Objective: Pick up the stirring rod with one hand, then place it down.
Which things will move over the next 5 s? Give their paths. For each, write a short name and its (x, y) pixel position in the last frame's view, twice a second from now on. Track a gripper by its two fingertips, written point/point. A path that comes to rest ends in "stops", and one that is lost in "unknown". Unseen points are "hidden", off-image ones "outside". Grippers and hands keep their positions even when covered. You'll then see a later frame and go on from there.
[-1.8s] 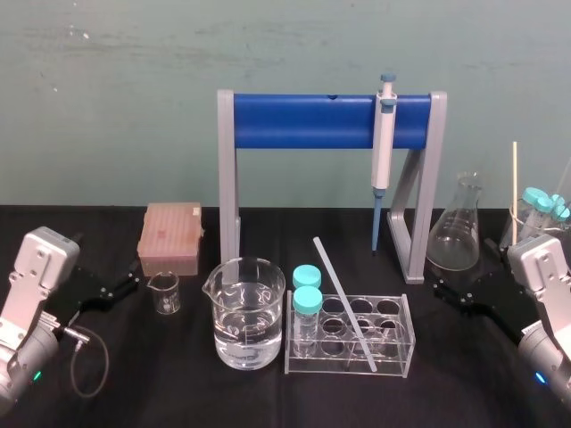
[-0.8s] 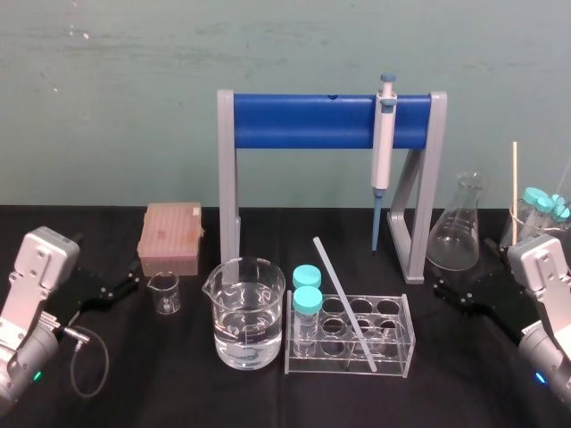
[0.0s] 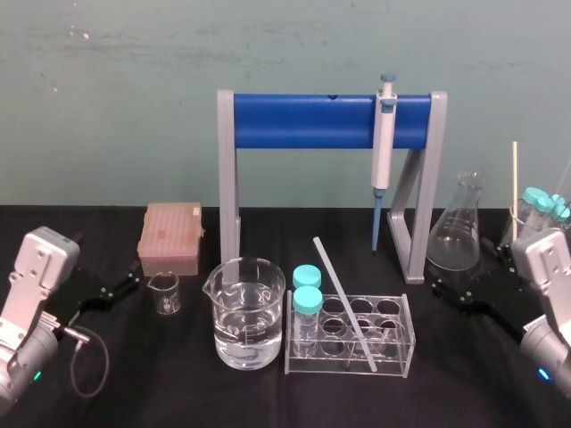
translucent white stirring rod: (345, 304) (345, 304) (345, 304) (345, 304) (345, 304) (345, 304) (345, 304) (345, 305) (346, 288) (370, 228) (400, 185)
robot's right gripper: (431, 267)/(479, 242) (383, 263)/(422, 237) (327, 285)/(360, 251) (299, 280)/(331, 248) (288, 277)/(321, 245) (290, 275)/(319, 247) (298, 268)/(313, 254) (307, 263)/(310, 260) (315, 239)/(318, 236) (346, 185)/(350, 182) (394, 124)/(398, 121)

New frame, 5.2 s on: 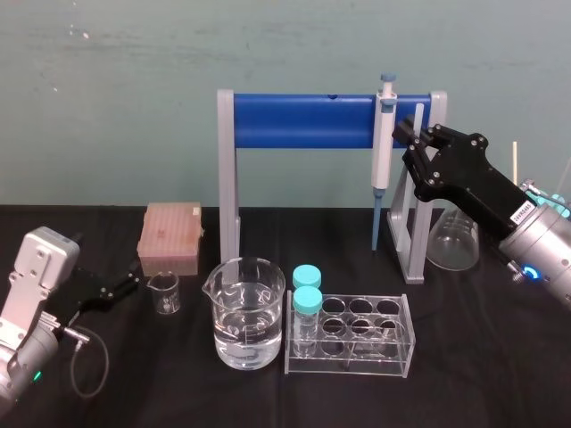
translucent white stirring rod: (410, 178) (410, 180) (410, 182) (408, 183) (406, 183) (395, 201) (377, 238) (365, 256) (355, 267) (351, 290) (352, 299)
robot's right gripper: (397, 124)/(401, 121) (398, 127)/(402, 124) (397, 129)/(401, 126) (395, 129)/(399, 126) (393, 129)/(397, 126) (389, 135)/(393, 132) (355, 189)/(358, 185) (345, 207)/(348, 203) (333, 220)/(336, 217) (327, 243)/(330, 240) (325, 250)/(328, 247)

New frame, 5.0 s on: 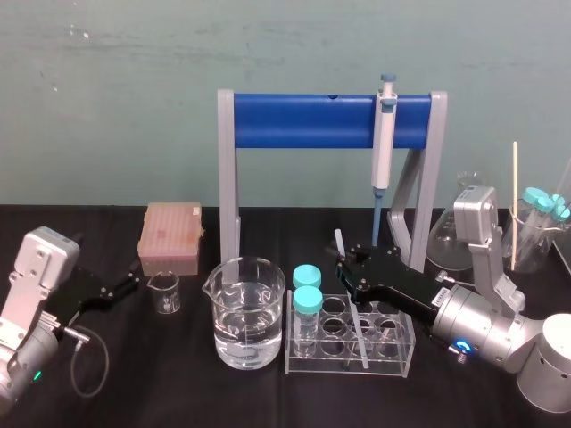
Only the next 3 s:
robot's right gripper: (325, 250)/(328, 247) (321, 251)/(329, 244) (311, 258)/(335, 237) (333, 268)/(367, 240) (432, 248)/(480, 230) (438, 255)/(486, 239) (437, 255)/(485, 238)

